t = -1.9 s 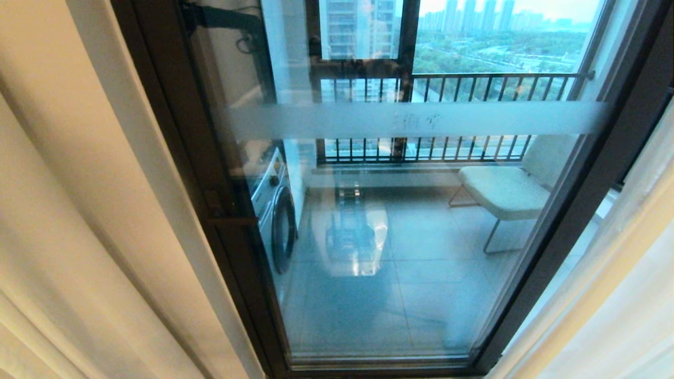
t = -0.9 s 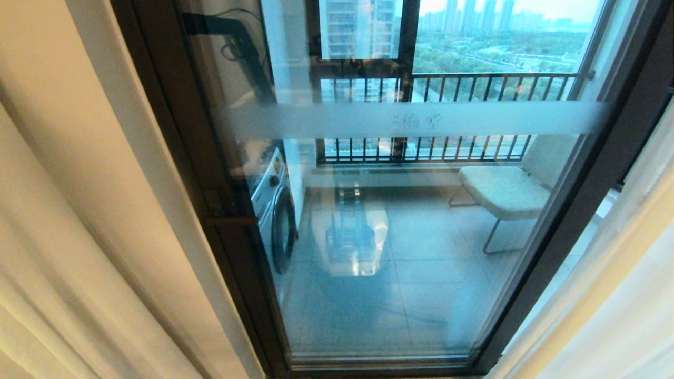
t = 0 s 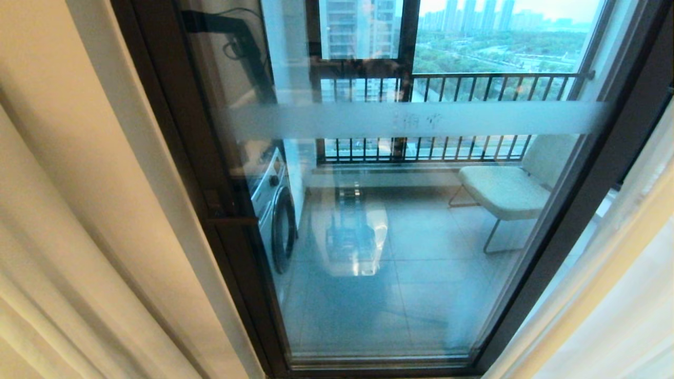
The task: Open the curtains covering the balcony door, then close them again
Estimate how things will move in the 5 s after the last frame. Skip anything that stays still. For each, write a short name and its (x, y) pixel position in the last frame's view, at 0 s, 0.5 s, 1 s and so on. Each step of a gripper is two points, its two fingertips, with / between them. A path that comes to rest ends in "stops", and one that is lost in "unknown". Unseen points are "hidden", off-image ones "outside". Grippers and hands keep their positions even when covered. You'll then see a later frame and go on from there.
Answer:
sheer cream curtain panel: (65, 279) (65, 277) (63, 270) (66, 262) (74, 256) (82, 251) (86, 248) stops
robot's left gripper: outside outside outside outside outside (16, 20)/(19, 19) (22, 19)/(25, 17) stops

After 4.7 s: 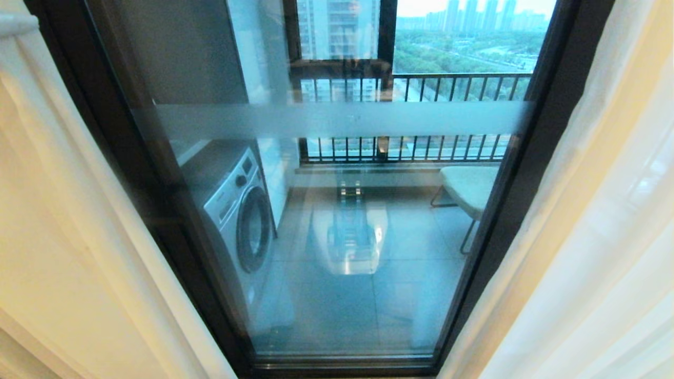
sheer cream curtain panel: (78, 245) (84, 246) (84, 246) (84, 245) (83, 245) (83, 245) (85, 245) (85, 245) (92, 233) (124, 202) (183, 192)
robot's left gripper: (24, 19)/(27, 17) (25, 19)/(27, 18) (25, 20)/(27, 18) (25, 21)/(28, 20) (27, 25)/(29, 23) (27, 30)/(30, 29) (26, 30)/(28, 29) (19, 24)/(22, 22) outside outside outside

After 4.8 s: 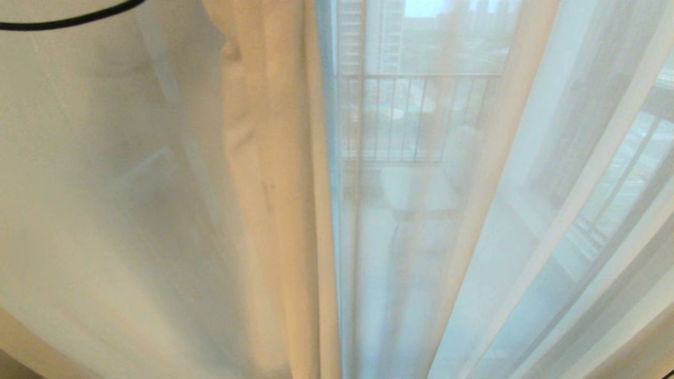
sheer cream curtain panel: (164, 193) (209, 192) (209, 200) (201, 200) (180, 200) (161, 202) (156, 202) (152, 205) (145, 206) (136, 206) (131, 205)
robot's left gripper: outside outside (470, 19)/(474, 18) (428, 45)/(431, 44) (338, 47)/(340, 46) (278, 49)/(280, 48) (267, 51)/(280, 49) (237, 65)/(283, 61) (192, 93)/(258, 89) (121, 129)/(199, 127) (75, 178)/(129, 178)

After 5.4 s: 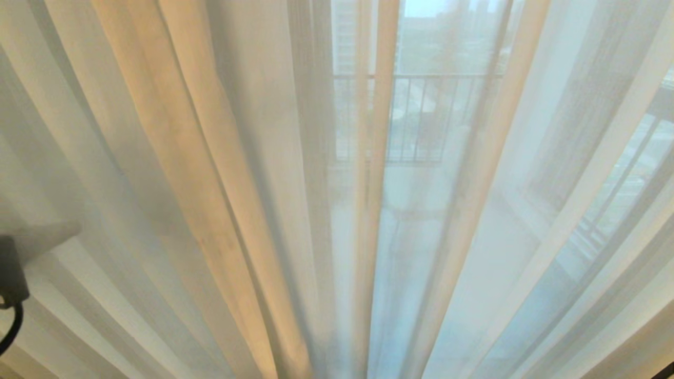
robot's left gripper: (64, 226)/(67, 226) (25, 311)/(27, 311) outside outside outside stops

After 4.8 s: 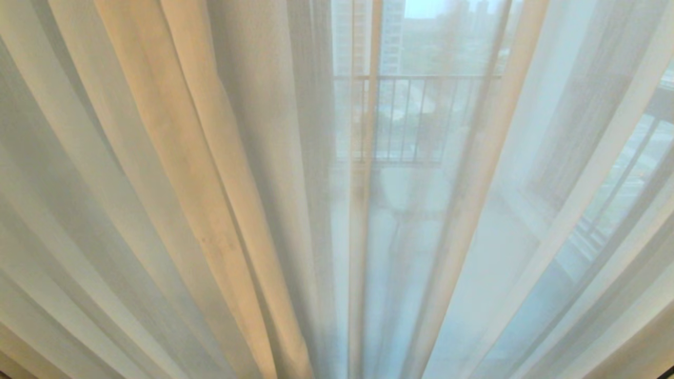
sheer cream curtain panel: (131, 203) (132, 203) (151, 196) (168, 190) (190, 185) (220, 180) (246, 177) (270, 175) (295, 174) (322, 175) (349, 176)

